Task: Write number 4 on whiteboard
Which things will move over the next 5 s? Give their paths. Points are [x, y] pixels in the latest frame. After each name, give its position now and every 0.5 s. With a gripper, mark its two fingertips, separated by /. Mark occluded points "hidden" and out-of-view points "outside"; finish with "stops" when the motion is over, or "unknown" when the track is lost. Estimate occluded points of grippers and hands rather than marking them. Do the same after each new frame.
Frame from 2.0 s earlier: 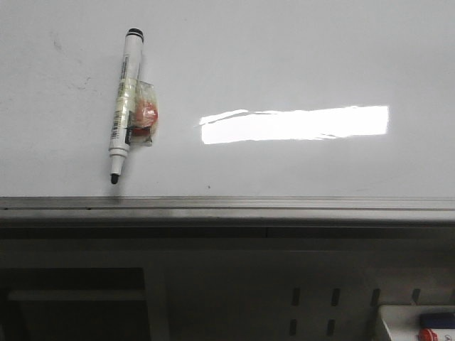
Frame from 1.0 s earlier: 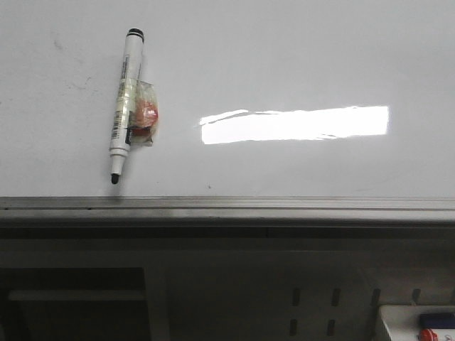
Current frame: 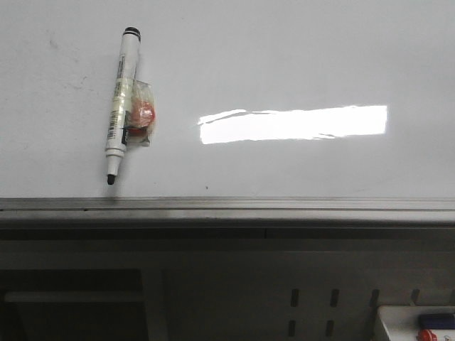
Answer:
white marker with taped red magnet: [129, 106] [129, 106] [129, 106] [132, 104] [141, 82] [127, 19] [111, 15] [94, 38] [156, 48] [239, 50] [279, 17]
left gripper: outside outside outside [155, 141]/[110, 147] [136, 144]/[112, 143] [91, 115]/[69, 105] [78, 110]/[56, 100] [55, 130]/[31, 123] outside outside outside
right gripper: outside outside outside outside outside outside outside [70, 36]/[103, 25] [140, 34]/[169, 28] [227, 33]/[252, 32] outside

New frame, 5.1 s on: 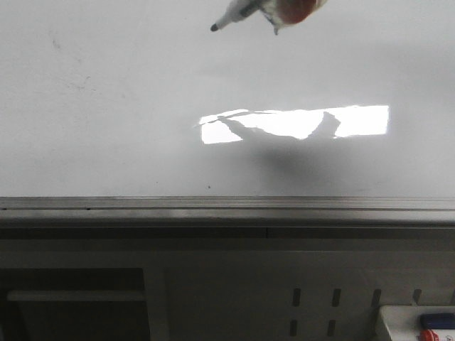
white marker with taped red magnet: [274, 0] [260, 57] [252, 77] [251, 96] [250, 116] [262, 125] [324, 91] [325, 33] [283, 30] [259, 49] [258, 109]
right gripper: outside [246, 46]/[267, 44] [235, 68]/[256, 64] [234, 87]/[255, 83] [233, 106]/[255, 102] [246, 114]/[268, 110] [314, 78]/[334, 75] [319, 15]/[339, 14] [274, 14]/[295, 12] [246, 35]/[267, 33] [244, 98]/[266, 94]

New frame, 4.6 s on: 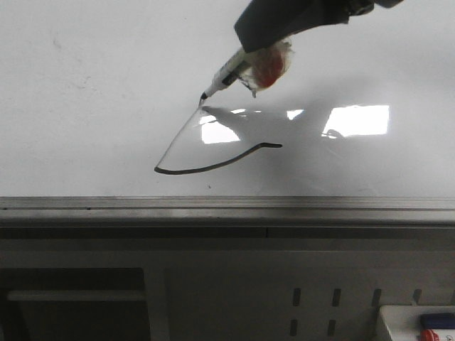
white marker with taped red magnet: [255, 54] [259, 123] [266, 149] hidden [117, 0] [88, 0] [81, 0] hidden hidden hidden hidden
right gripper: [242, 40]/[262, 38] [245, 112]/[267, 107] [251, 140]/[274, 134] outside outside outside outside outside outside outside outside

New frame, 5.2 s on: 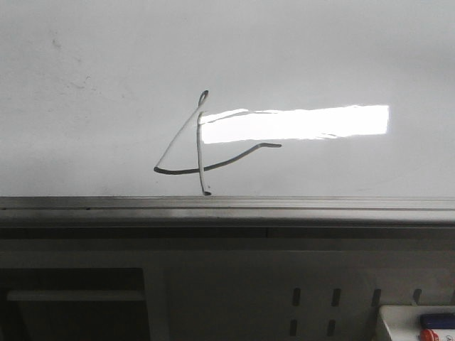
white marker with taped red magnet: hidden hidden hidden [93, 27] [104, 62] [103, 60] [101, 68] stops
left gripper: outside outside outside [110, 64]/[86, 70] [120, 95]/[96, 99] [124, 88]/[93, 95] [136, 72]/[72, 90] outside outside outside outside

